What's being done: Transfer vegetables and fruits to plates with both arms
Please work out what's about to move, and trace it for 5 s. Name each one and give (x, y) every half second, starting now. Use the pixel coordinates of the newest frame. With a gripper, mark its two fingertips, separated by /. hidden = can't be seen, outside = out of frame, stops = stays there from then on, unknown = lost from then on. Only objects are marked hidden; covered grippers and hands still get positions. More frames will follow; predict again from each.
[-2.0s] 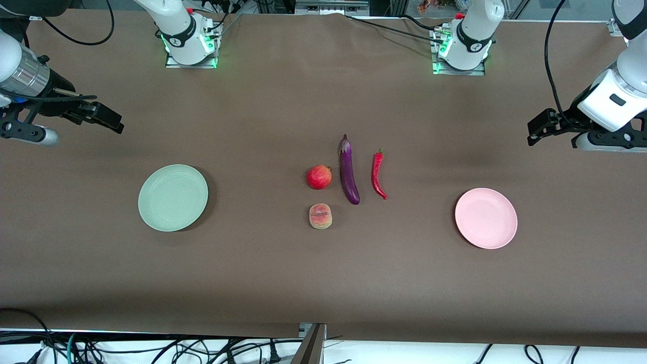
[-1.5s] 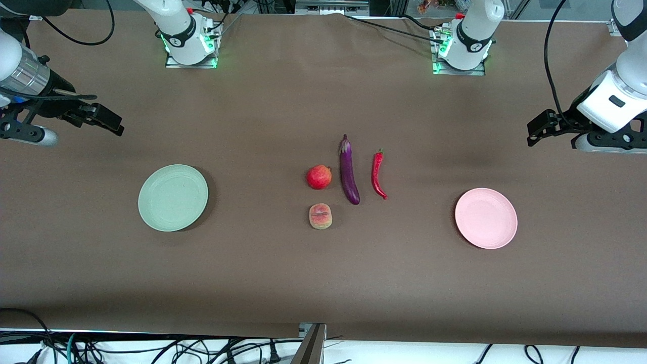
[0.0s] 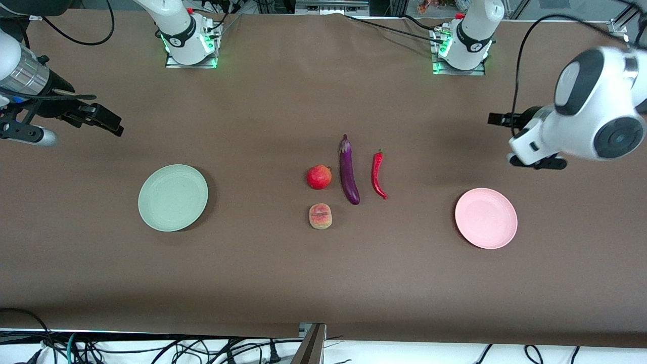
red chili pepper: (378, 175) (378, 175) (378, 175) (378, 175) (378, 175) (379, 174) hidden (475, 209) stops
red pomegranate: (319, 177) (319, 177) (319, 177) (319, 177) (319, 177) (319, 177) (319, 177) (319, 177) (319, 177) (319, 177) (306, 178)
robot's left gripper: (492, 118)/(525, 120) (445, 165)/(473, 160) (384, 174)/(410, 170) (369, 179)/(394, 176) (370, 179)/(383, 178) (383, 180)/(387, 179) (449, 197)/(454, 198) (472, 211)/(475, 214) (463, 210)/(480, 221) (461, 208)/(485, 224) (449, 194)/(471, 207)
robot's right gripper: (83, 125)/(120, 133) (83, 125)/(120, 133) (82, 126)/(119, 134) (86, 134)/(123, 141) (104, 148)/(138, 155) (119, 151)/(154, 156) (198, 175)/(227, 180) (285, 180)/(309, 193) (304, 177)/(326, 190) (306, 174)/(328, 186) (309, 174)/(327, 184)

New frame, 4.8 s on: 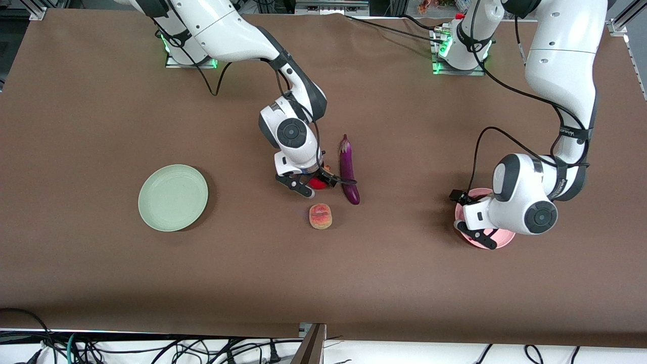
purple eggplant: (348, 171) (348, 171) (348, 171) (348, 171) (348, 171) (354, 172) (397, 175) hidden hidden hidden (495, 218)
red pomegranate: (319, 177) (286, 179) (213, 185) (169, 189) (162, 191) stops
robot's left gripper: (454, 199)/(476, 213) (447, 192)/(470, 204) (404, 183)/(428, 193) (342, 177)/(368, 179) (334, 170)/(357, 169) (342, 171)/(351, 171) (381, 173)/(391, 172) (464, 192)/(474, 195) (496, 212)/(504, 218) (495, 212)/(513, 228) (487, 213)/(512, 233)
robot's right gripper: (308, 172)/(329, 184) (289, 176)/(309, 186) (186, 186)/(210, 190) (151, 192)/(175, 192) (149, 192)/(174, 193) (153, 192)/(180, 195) (208, 190)/(233, 200) (281, 203)/(303, 219) (304, 210)/(321, 227) (311, 206)/(327, 224) (312, 206)/(328, 224)

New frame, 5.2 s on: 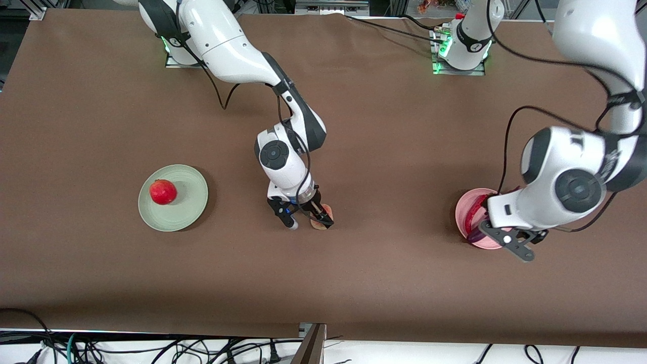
pink-yellow peach: (320, 216) (315, 216) (266, 210) (195, 192) (188, 184) (182, 177) stops
robot's left gripper: (489, 212)/(518, 233) (518, 187)/(556, 201) (532, 144)/(573, 147) (521, 133)/(560, 136) (520, 133)/(560, 136) stops
robot's right gripper: (313, 207)/(329, 224) (313, 207)/(328, 222) (251, 204)/(271, 217) (184, 190)/(206, 195) (166, 186)/(187, 189) (163, 188)/(188, 192) (166, 194)/(193, 198) (135, 182)/(167, 184) (105, 158)/(140, 159) (91, 134)/(127, 134) (85, 128)/(123, 128)

